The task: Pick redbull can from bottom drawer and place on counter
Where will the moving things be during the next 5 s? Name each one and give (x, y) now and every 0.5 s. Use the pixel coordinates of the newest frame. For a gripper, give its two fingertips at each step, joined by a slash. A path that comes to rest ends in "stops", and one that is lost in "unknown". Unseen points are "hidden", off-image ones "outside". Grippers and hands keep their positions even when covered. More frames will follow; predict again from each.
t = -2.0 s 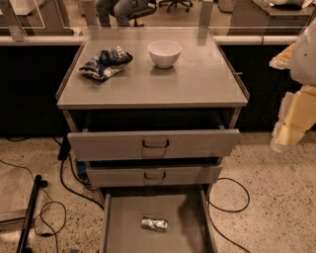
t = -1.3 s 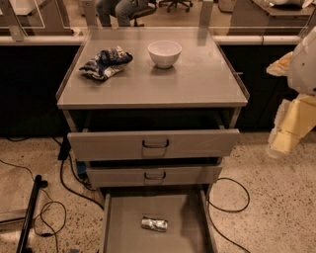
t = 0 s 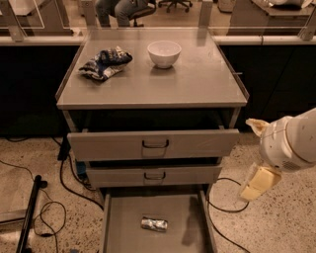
robot gripper: (242, 199)/(246, 122) (242, 201)/(247, 123) (233, 213)/(233, 137) (220, 229)/(217, 157) (210, 240)/(208, 172) (202, 239)/(202, 177) (199, 239)/(199, 178) (191, 240)/(190, 181) (177, 242)/(176, 186) (175, 248)/(174, 193) (176, 251)/(175, 200)

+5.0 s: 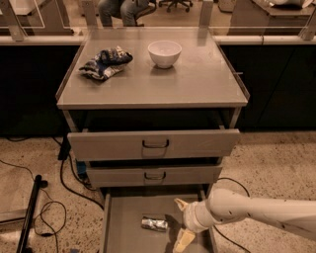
robot gripper: (176, 251)/(175, 200) (177, 251)/(177, 203) (174, 251)/(176, 206) (169, 249)/(174, 205) (166, 245)/(175, 205) (163, 243)/(173, 206) (159, 244)/(169, 209) (157, 243)/(167, 210) (155, 241)/(164, 212) (156, 236)/(163, 215) (156, 232)/(161, 218)

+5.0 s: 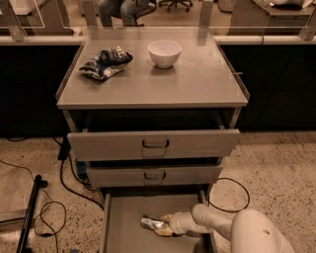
silver and blue Red Bull can: (154, 224) (157, 222) (159, 219) (168, 213) (177, 206) (185, 198) (193, 187) (199, 178) (204, 169) (209, 159) (213, 146)
robot gripper: (156, 232)/(161, 218) (159, 229)/(164, 215) (162, 227)/(166, 212) (171, 221)/(174, 206) (179, 215)/(182, 200) (188, 207)/(190, 192) (197, 196)/(199, 180) (202, 187)/(204, 171) (207, 179)/(209, 161) (212, 169)/(214, 151) (217, 156)/(219, 137)

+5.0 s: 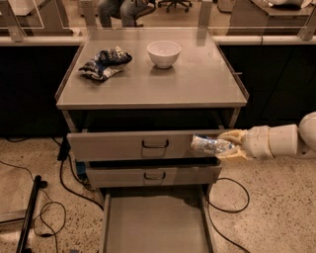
silver and blue Red Bull can: (213, 146) (219, 130) (225, 113) (227, 101) (221, 97) (203, 84) (195, 70) (190, 65) (188, 67) (187, 74) (186, 78)
robot gripper: (217, 156)/(219, 137) (223, 141)/(225, 120) (229, 126)/(232, 102) (231, 115)/(234, 90) (225, 111)/(228, 86) (208, 95)/(210, 72) (199, 81)/(204, 59) (193, 77)/(201, 57) (191, 78)/(199, 59) (190, 84)/(197, 66) (189, 86)/(196, 69)

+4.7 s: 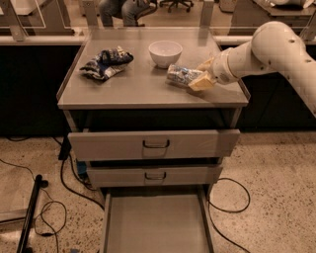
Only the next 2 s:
robot gripper: (190, 85)/(197, 68) (189, 87)/(196, 70) (189, 87)/(196, 70) (189, 90)/(199, 66) (187, 98)/(210, 54)

